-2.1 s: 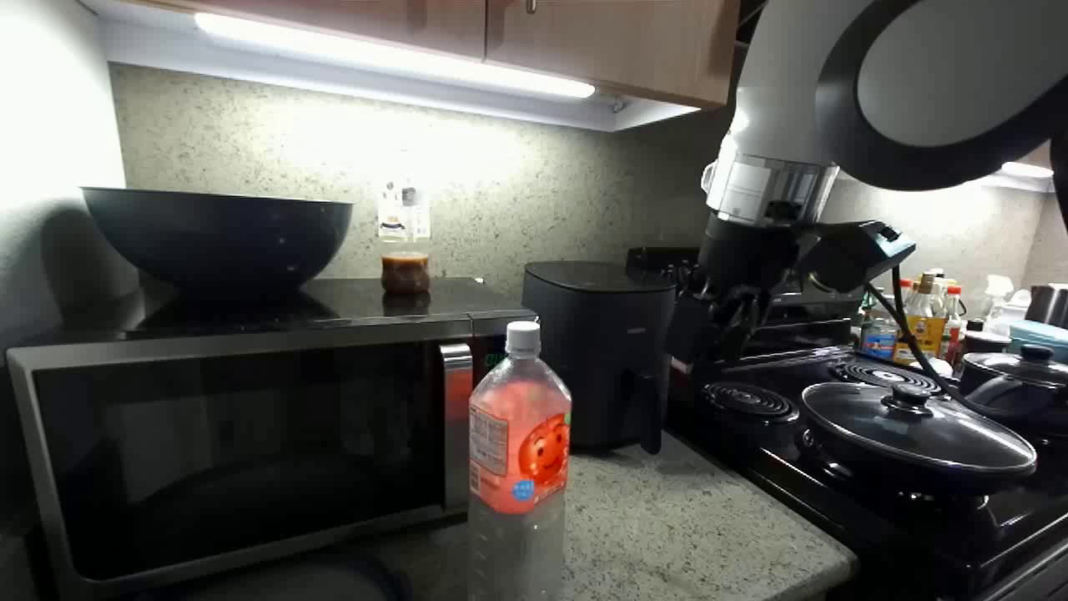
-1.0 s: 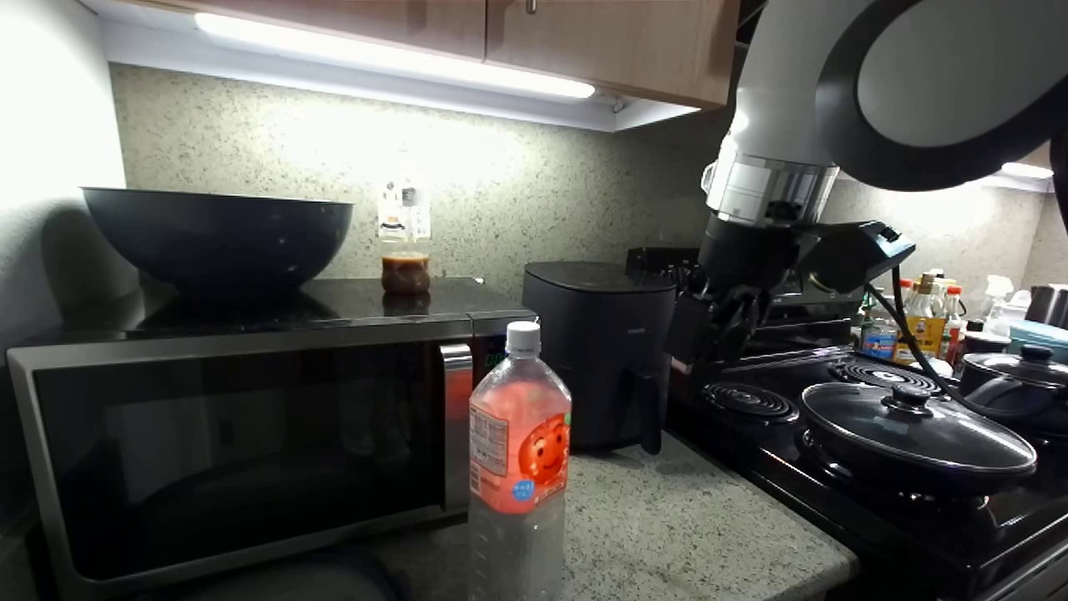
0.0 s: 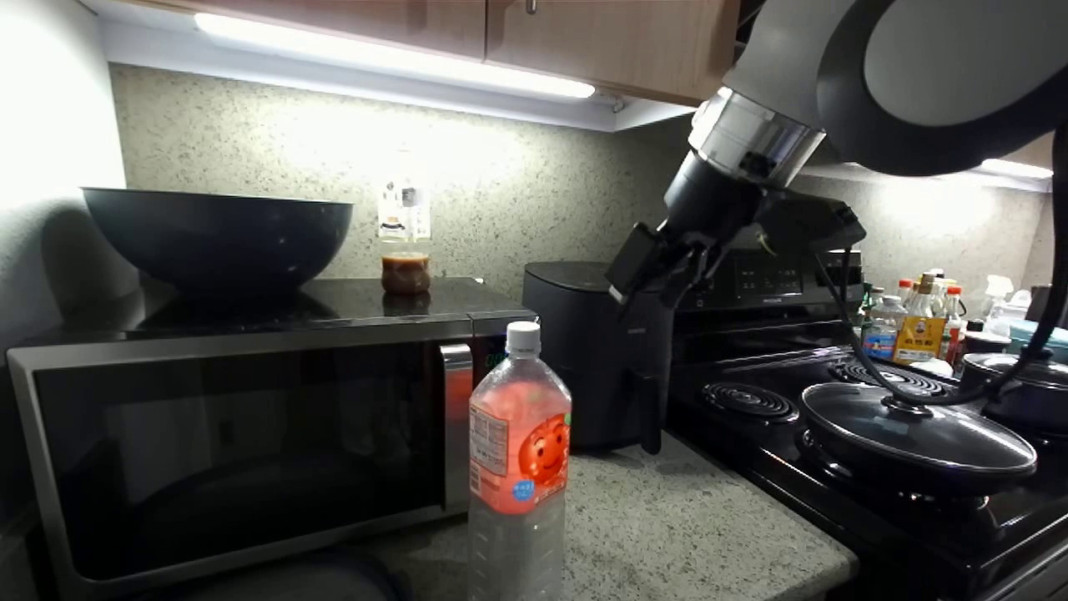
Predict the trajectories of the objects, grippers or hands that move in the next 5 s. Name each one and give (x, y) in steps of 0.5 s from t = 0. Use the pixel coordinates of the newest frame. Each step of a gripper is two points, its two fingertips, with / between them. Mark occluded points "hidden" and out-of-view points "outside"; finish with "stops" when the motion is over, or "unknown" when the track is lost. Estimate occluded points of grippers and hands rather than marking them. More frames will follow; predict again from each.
gripper: (665, 307)/(615, 320) (641, 281)/(589, 287) (544, 233)/(482, 218) (536, 234)/(474, 219) (513, 215)/(452, 191) (504, 210)/(445, 185) (507, 210)/(452, 186) (487, 217)/(433, 197) (476, 210)/(423, 188) (431, 217)/(375, 196) (398, 217)/(358, 201)

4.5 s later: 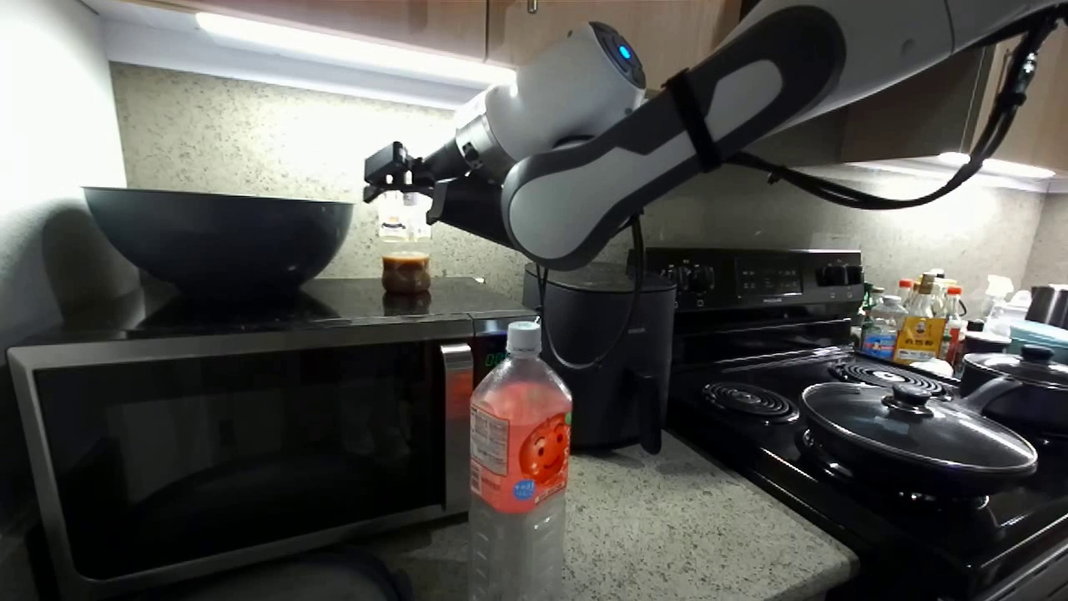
clear bottle with brown liquid: (404, 224) (400, 224) (395, 224) (392, 224) (393, 224) (394, 224) (391, 223) (387, 222) (382, 222) (376, 221) (372, 220)
gripper: (429, 218)/(372, 196) (397, 216)/(359, 201) (377, 205)/(368, 201) (386, 205)/(369, 199) (408, 211)/(373, 198) (448, 210)/(396, 194) (401, 219)/(345, 197) (403, 208)/(349, 188) (409, 214)/(355, 197) (399, 200)/(346, 180) (383, 191)/(350, 177)

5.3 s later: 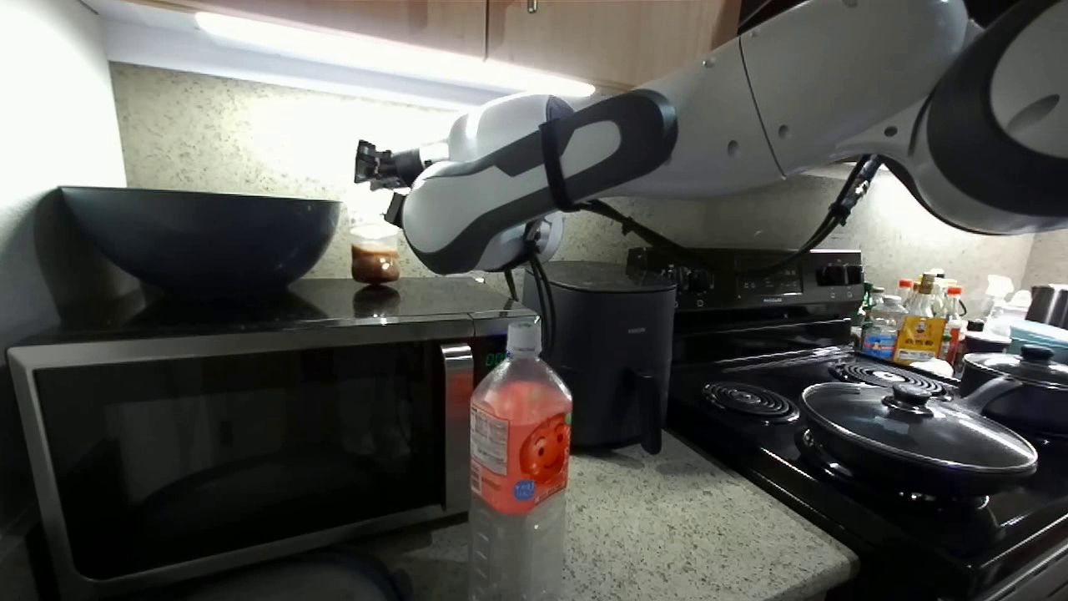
gripper: (373, 183)/(359, 176) (379, 197)/(355, 186) (389, 199)/(340, 176) (417, 201)/(365, 181) (465, 198)/(415, 184) (459, 209)/(407, 194) (454, 215)/(399, 200) (425, 210)/(365, 187) (401, 203)/(341, 177) (421, 188)/(365, 165) (416, 187)/(359, 167)

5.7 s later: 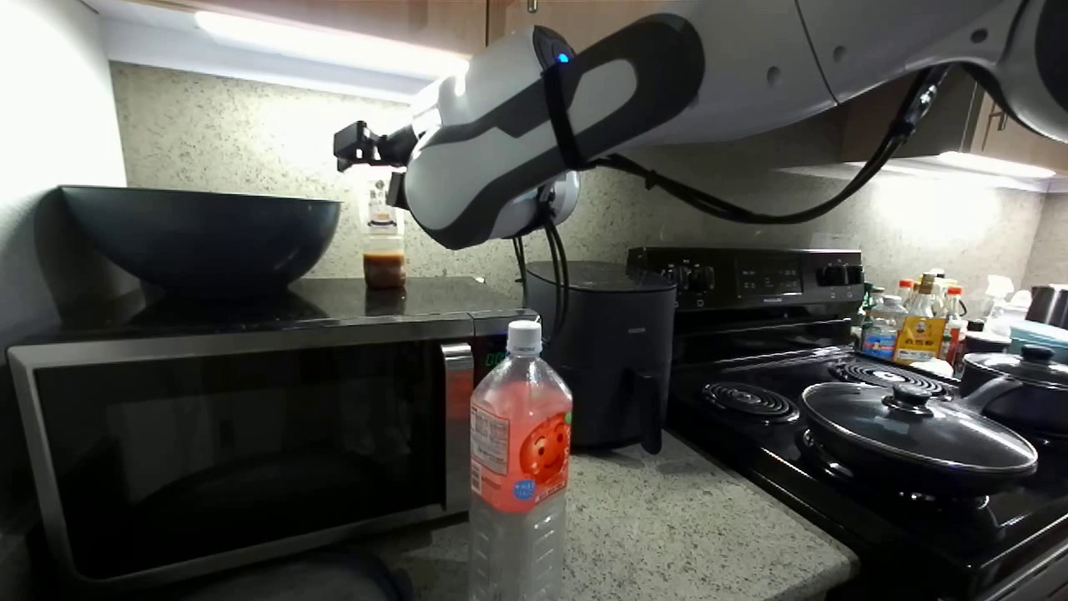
gripper: (402, 184)/(345, 165) (393, 182)/(355, 171) (388, 179)/(372, 174) (402, 163)/(359, 152) (409, 147)/(350, 135) (402, 170)/(344, 161) (391, 170)/(340, 160) (379, 166)/(357, 161) (370, 161)/(369, 161) (365, 156)/(360, 155) (390, 161)/(355, 153)

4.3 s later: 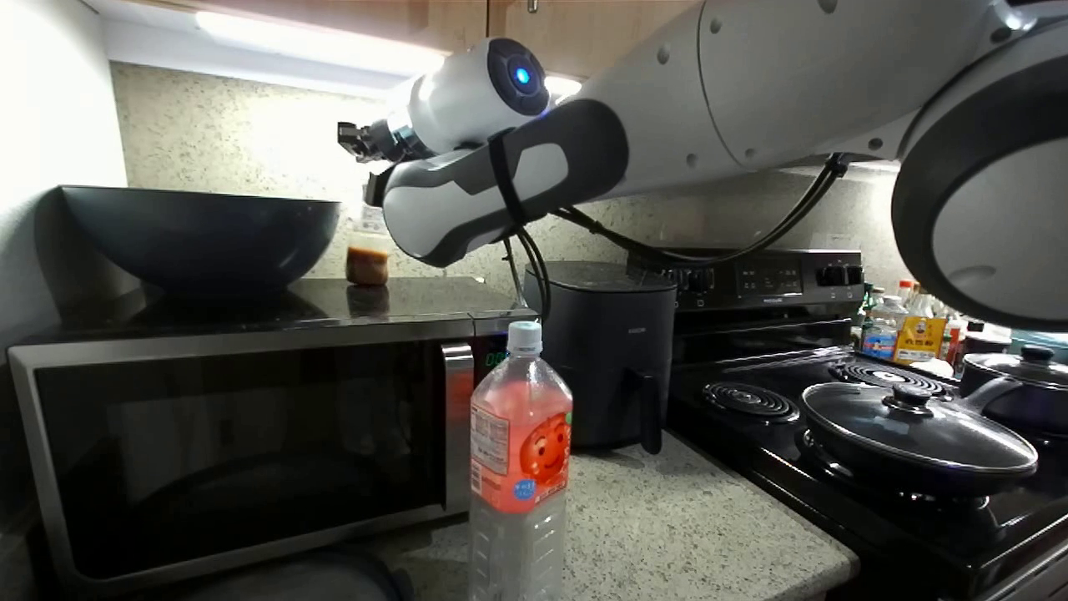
gripper: (363, 157)/(363, 157) (380, 162)/(355, 155) (412, 155)/(360, 146) (408, 165)/(349, 155) (391, 181)/(332, 169) (387, 176)/(330, 163) (378, 169)/(342, 161) (359, 158)/(351, 156) (362, 161)/(347, 157) (383, 163)/(340, 155) (400, 160)/(343, 152)

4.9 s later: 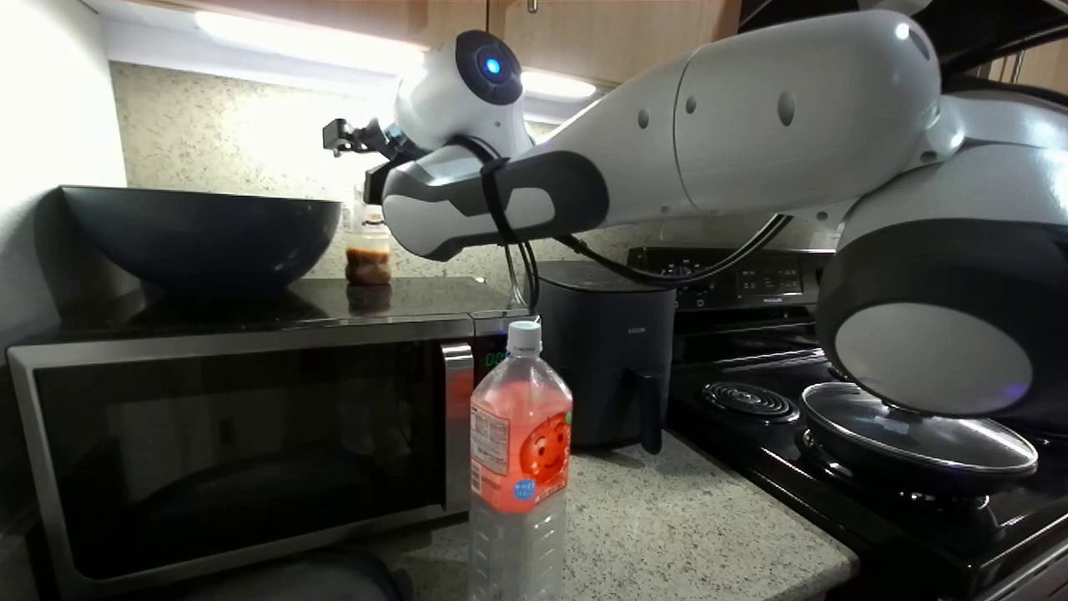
clear bottle with brown liquid: (369, 222) (369, 222) (369, 222) (369, 221) (370, 220) (369, 214) (390, 205) (419, 198) (437, 194) (473, 209) (509, 230)
gripper: (399, 160)/(342, 151) (397, 159)/(339, 152) (395, 180)/(338, 168) (385, 180)/(345, 169) (376, 177)/(348, 169) (376, 178)/(348, 169) (396, 161)/(369, 151) (456, 167)/(431, 159) (468, 159)/(445, 148) (480, 183)/(458, 174) (534, 203)/(513, 196)

